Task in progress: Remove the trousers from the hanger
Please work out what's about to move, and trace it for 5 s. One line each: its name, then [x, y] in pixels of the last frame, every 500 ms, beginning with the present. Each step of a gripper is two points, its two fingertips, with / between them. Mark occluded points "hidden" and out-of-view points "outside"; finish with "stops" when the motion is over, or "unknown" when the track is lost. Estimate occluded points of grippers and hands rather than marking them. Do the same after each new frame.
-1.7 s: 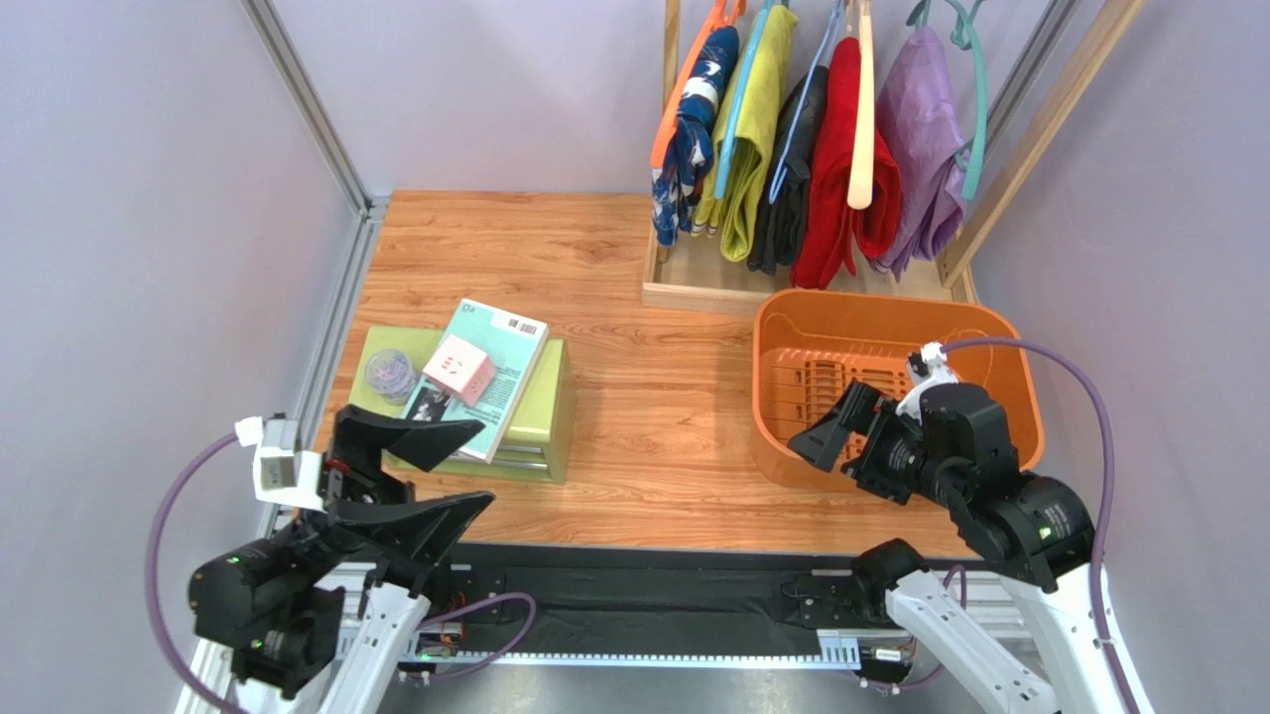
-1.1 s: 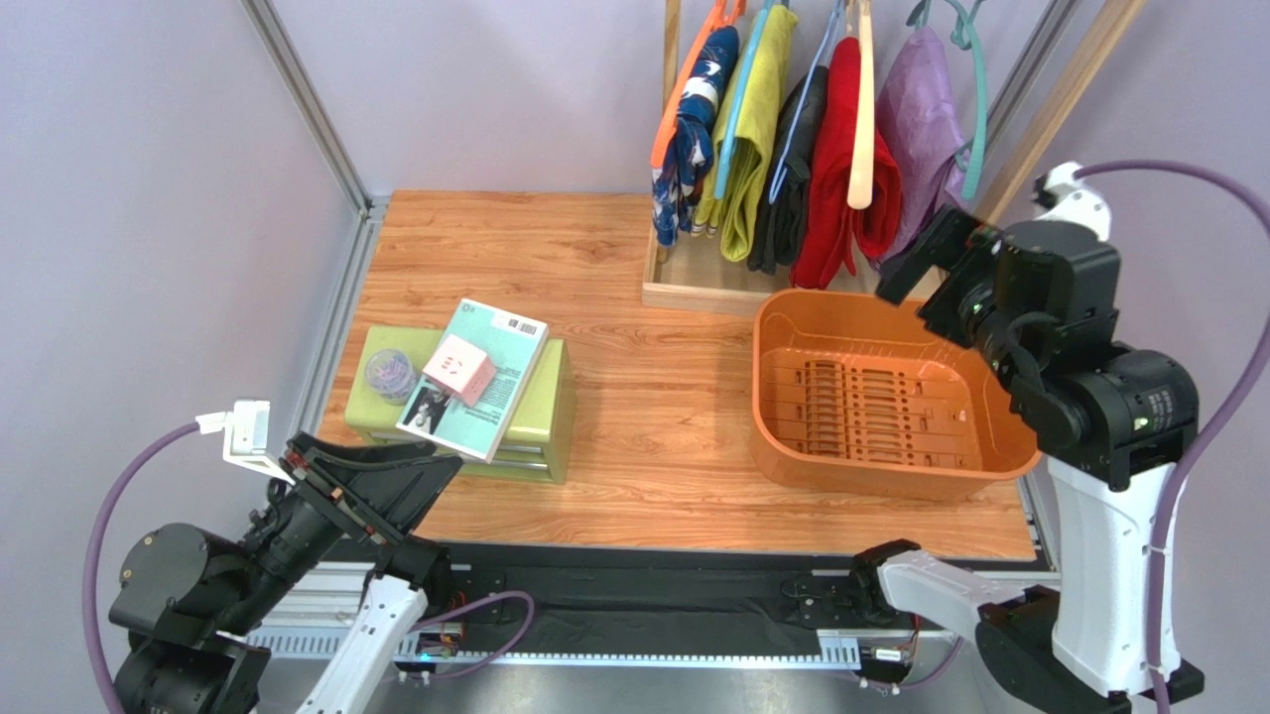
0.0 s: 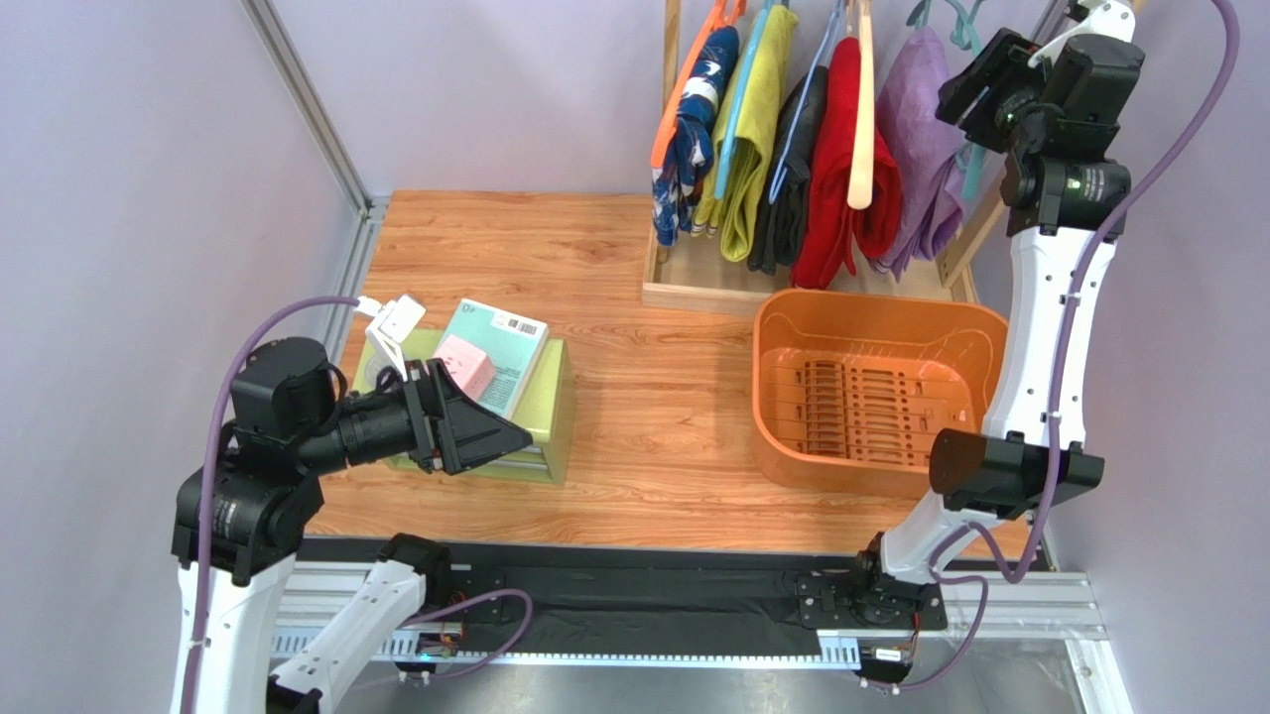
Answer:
purple trousers: [921, 151] [917, 149] [911, 149] [927, 141] [950, 198] [910, 307] [853, 368] [820, 401] [806, 428] [802, 427] [790, 431]
teal hanger: [958, 79] [950, 76] [945, 72] [969, 65] [1003, 114] [980, 225] [912, 312] [860, 371] [840, 409] [835, 407] [830, 405]
robot's left gripper: [509, 430]/[531, 434] [518, 419]/[539, 420] [519, 418]/[536, 420] [520, 425]/[533, 426] [523, 420]/[533, 422] [534, 396]/[541, 398] [623, 394]/[639, 398] [770, 340]/[785, 347] [811, 352]/[835, 350] [766, 354]/[790, 352] [758, 318]/[781, 292]
robot's right gripper: [949, 89]/[991, 107] [942, 79]/[947, 82] [938, 71]/[942, 73] [964, 46]/[967, 49] [997, 99]/[1001, 103] [971, 217]/[973, 221] [897, 317]/[899, 319] [845, 392]/[847, 392] [831, 425]/[833, 425] stops

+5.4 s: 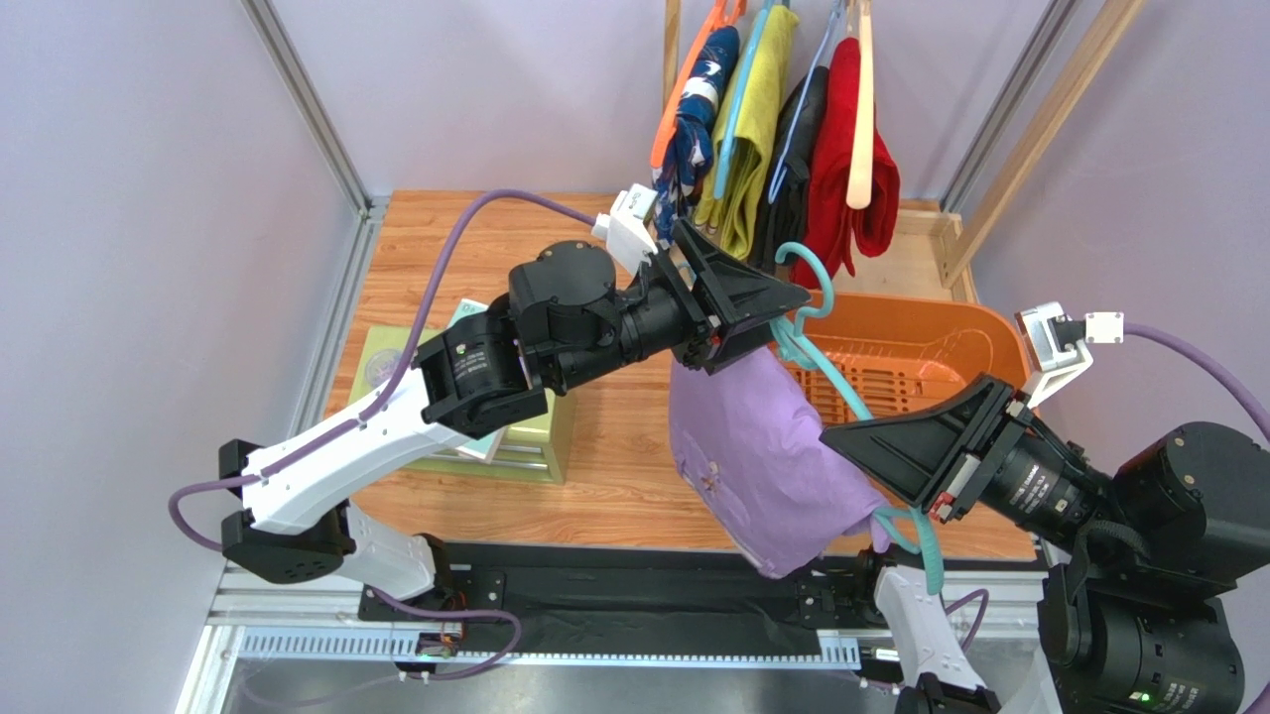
purple trousers: [764, 450] [772, 424] [685, 440] [624, 434] [611, 426] [597, 437] [570, 447] [588, 433] [579, 444] [590, 437] [578, 434]
teal hanger: [831, 407] [807, 392] [693, 416] [627, 410] [600, 401] [575, 404] [572, 400] [575, 400] [577, 402] [583, 401] [569, 402]
robot's left gripper: [784, 322]/[804, 293] [810, 276]/[810, 276] [691, 329]/[691, 329] [642, 328]/[642, 328] [603, 293]/[603, 293] [549, 279]/[549, 279] [543, 273]/[543, 273] [543, 275]/[543, 275] [551, 281]/[551, 281] stops
robot's right gripper: [829, 425]/[830, 424] [827, 432]/[829, 429] [835, 315]/[844, 321] [697, 318]/[724, 313] [721, 498]/[738, 439] [670, 522]/[689, 436] [658, 544]/[670, 450] [650, 536]/[664, 446] [663, 500]/[685, 418] [632, 517]/[653, 430] [582, 482]/[615, 407]

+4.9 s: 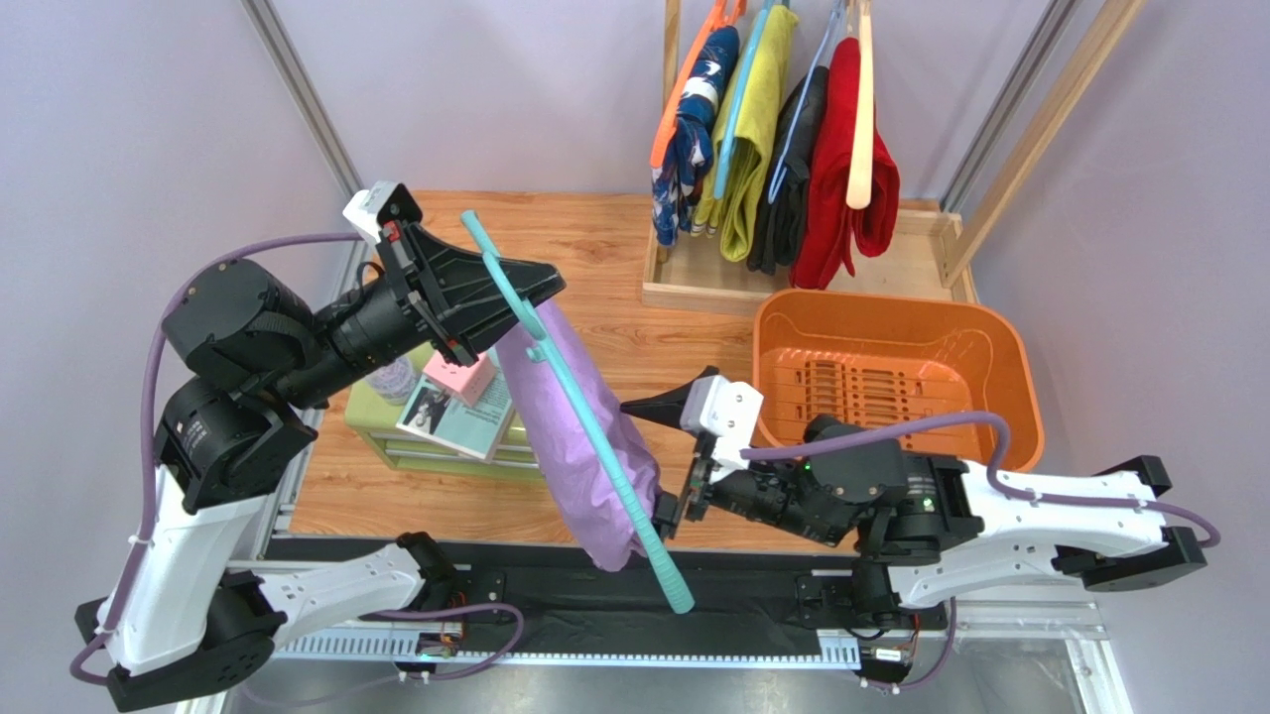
purple trousers: [577, 438] [579, 413] [601, 440] [622, 425] [682, 336] [795, 291] [871, 348] [867, 385] [896, 387] [846, 381] [841, 377]
teal hanger: [571, 401] [556, 407] [554, 420] [569, 432] [563, 464] [552, 491] [555, 496] [560, 498] [559, 498] [550, 500] [580, 485]
robot's left gripper: [556, 272]/[556, 272] [530, 286]/[530, 286] [514, 313]/[514, 313] [534, 341]/[534, 341] [538, 378]/[538, 378] [533, 410]/[533, 410] [554, 407]/[554, 407] [551, 409]/[551, 409] [550, 409]/[550, 409] [536, 412]/[536, 412] [574, 395]/[574, 395]
robot's right gripper: [587, 487]/[620, 409] [596, 401]/[596, 400] [627, 380]/[628, 378] [638, 340]/[639, 338] [698, 203]/[700, 201] [859, 155]/[861, 154] [918, 243]/[920, 243] [996, 288]/[998, 288] [905, 320]/[906, 320] [818, 361]/[864, 364] [835, 383]/[908, 389]

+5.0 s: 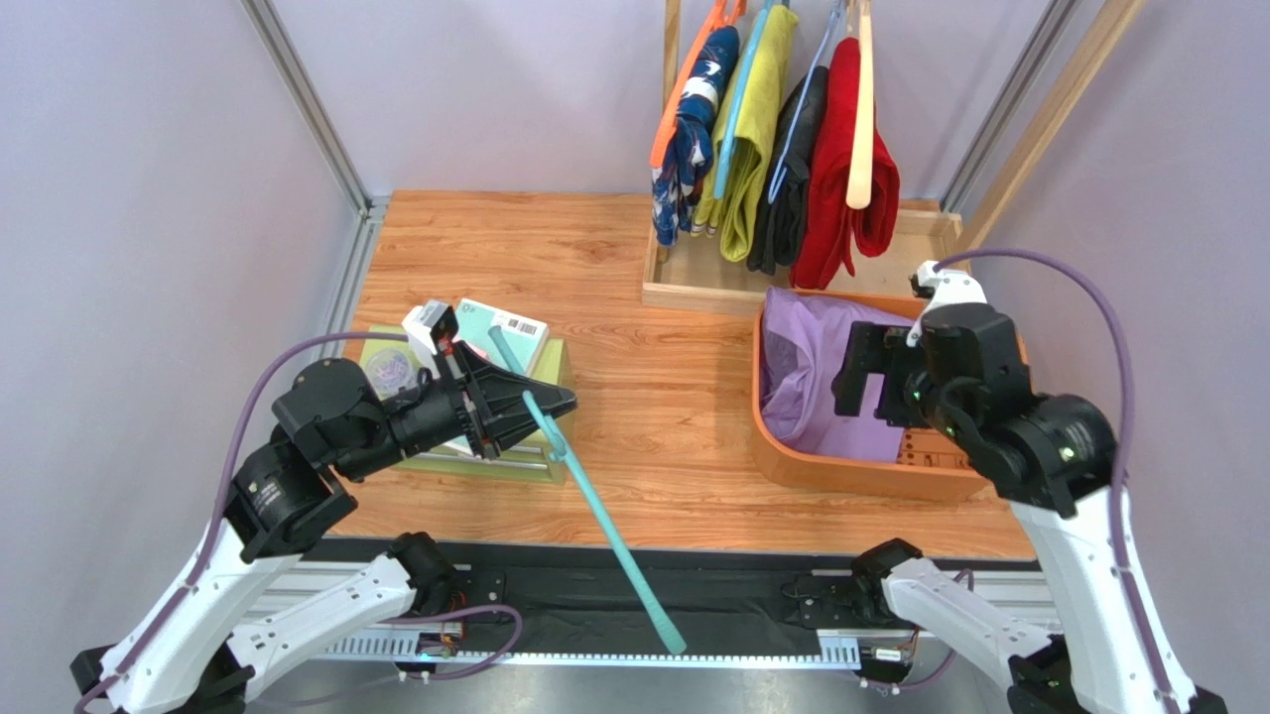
teal hanger: [583, 484] [609, 441] [595, 421] [582, 401] [643, 387] [793, 371] [877, 330] [913, 326] [930, 317] [942, 240] [972, 150]
robot's left gripper: [576, 394]/[576, 394] [602, 354]/[602, 354] [580, 336]/[580, 336] [560, 331]/[560, 331] [546, 367]/[543, 336] [536, 379]/[535, 356] [541, 390]/[544, 372] [562, 426]/[571, 430] [525, 452]/[530, 475] [531, 448]/[538, 471] [542, 456]/[552, 477]
robot's right gripper: [832, 386]/[905, 390] [737, 497]/[754, 451] [663, 539]/[683, 485] [646, 491]/[653, 482] [695, 478]/[701, 474] [777, 460]/[782, 461] [823, 382]/[828, 387] [844, 390]/[849, 395] [879, 381]/[884, 386] [907, 291]/[913, 295] [943, 209]/[949, 211]

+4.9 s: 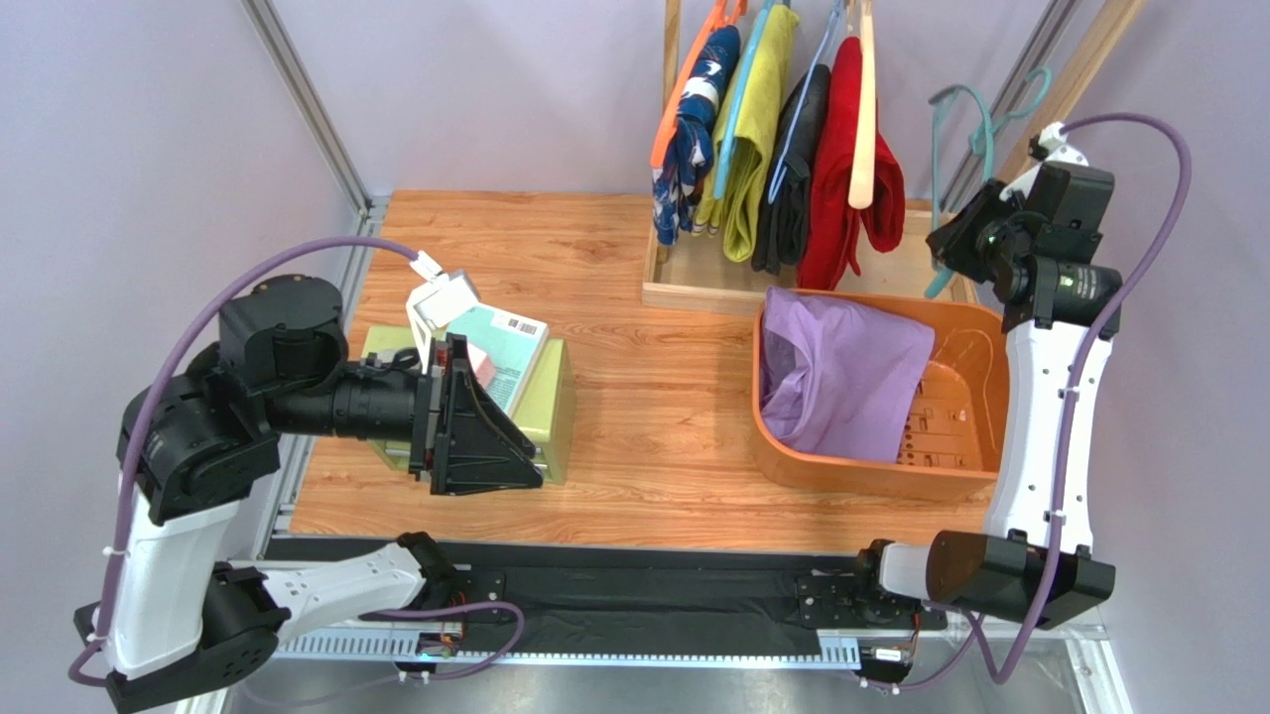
teal hanger: [968, 175] [984, 76] [1010, 56] [1032, 47] [1017, 58] [1004, 64] [1018, 59] [1035, 59] [1049, 74] [1024, 61] [1036, 78]
cream wooden hanger: [863, 83] [861, 83] [861, 83] [861, 83] [861, 83] [861, 83] [861, 83] [859, 83] [863, 80] [863, 76] [892, 83]
robot's left gripper: [537, 453]/[545, 476] [555, 447]/[567, 466] [565, 428]/[578, 446] [579, 418]/[594, 432] [585, 419]/[598, 431] [578, 418]/[589, 431] [570, 420]/[581, 432] [568, 414]/[580, 425] [549, 425]/[561, 435] [564, 418]/[578, 425] [574, 414]/[588, 421]
robot's right gripper: [935, 240]/[942, 243] [957, 148]/[962, 151] [984, 122]/[988, 126] [997, 141]/[1014, 158] [1016, 184]/[1062, 223] [959, 147]/[1009, 178] [846, 112]/[882, 128] [849, 80]/[870, 86] [843, 73]/[846, 75] [851, 60]/[852, 63] [880, 55]/[881, 58]

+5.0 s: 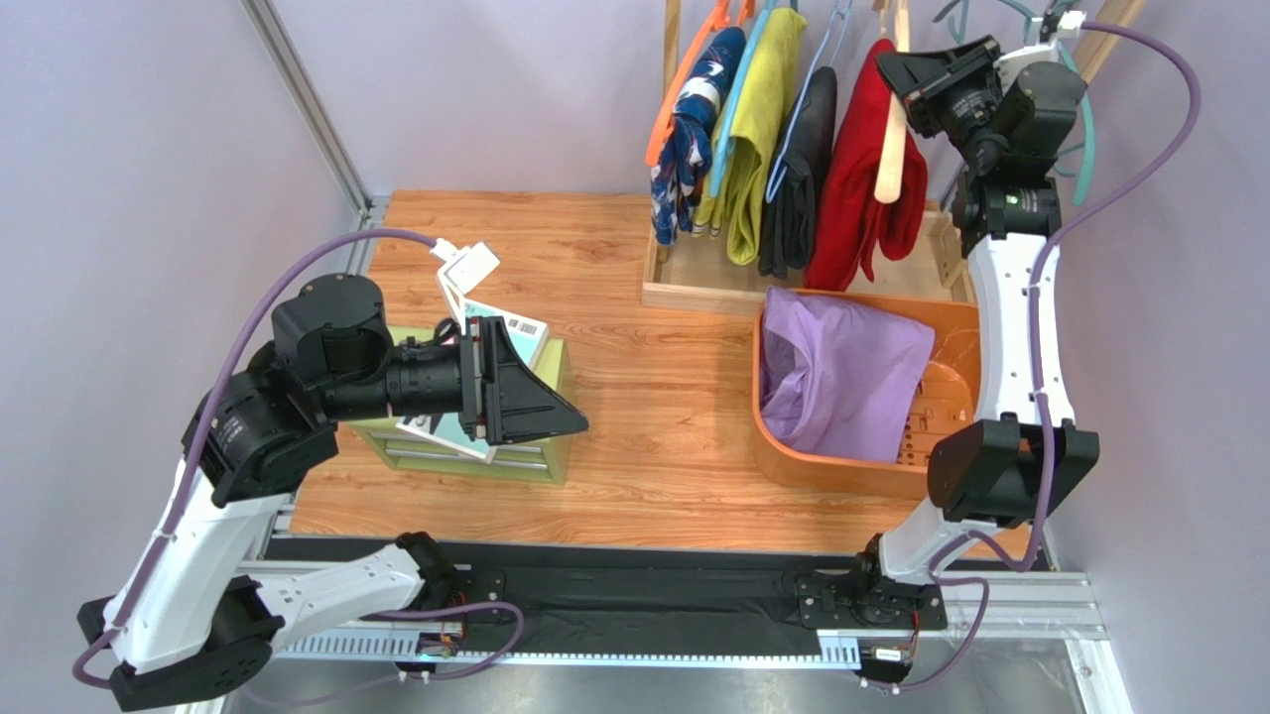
purple trousers: [841, 377] [841, 379] [836, 426] [835, 426] [831, 436] [831, 436] [831, 436] [831, 436] hidden [837, 436] [837, 436]
teal hanger: [1038, 79] [1081, 109] [1107, 154] [1078, 143] [1087, 138] [1048, 141] [1063, 159] [1077, 153] stops
red trousers: [865, 173] [881, 198] [891, 226] [887, 238] [905, 309] [863, 333] [802, 358] [811, 381] [811, 397] [807, 390] [777, 366]
cream wooden hanger: [895, 83] [921, 111] [925, 138] [929, 158] [959, 235] [912, 267] [874, 292] [870, 305] [867, 320] [859, 315] [828, 303]
orange plastic basket: [895, 391] [895, 397] [887, 443] stops
wooden clothes rack: [877, 147] [893, 163] [905, 184] stops
yellow-green trousers: [752, 137] [758, 141] [770, 160] [766, 151] [770, 155] stops
black trousers: [798, 177] [808, 175] [819, 210] [806, 204] [824, 209] [819, 200] [829, 193] stops
orange hanger: [693, 63] [706, 75] stops
thin blue wire hanger: [804, 91] [821, 103] [820, 121] [812, 115] [824, 117] stops
robot's left gripper: [574, 414]/[588, 421] [577, 418]/[590, 425] [596, 417]/[608, 423] [591, 420]/[601, 428] [623, 408]/[633, 412] [633, 367]/[627, 372] [628, 319]/[604, 325] [708, 283]/[693, 280] [829, 273]/[838, 264] [854, 258]/[863, 252] [856, 266]/[856, 266]
robot's right gripper: [884, 55]/[885, 59] [905, 78]/[906, 81] [908, 107]/[909, 110] [903, 134]/[905, 137] [939, 224]/[941, 226] [904, 271]/[905, 272] [863, 320]/[863, 319] [859, 317]/[859, 318] [850, 336]/[850, 336] [850, 333]/[850, 333] [845, 346]/[845, 344]

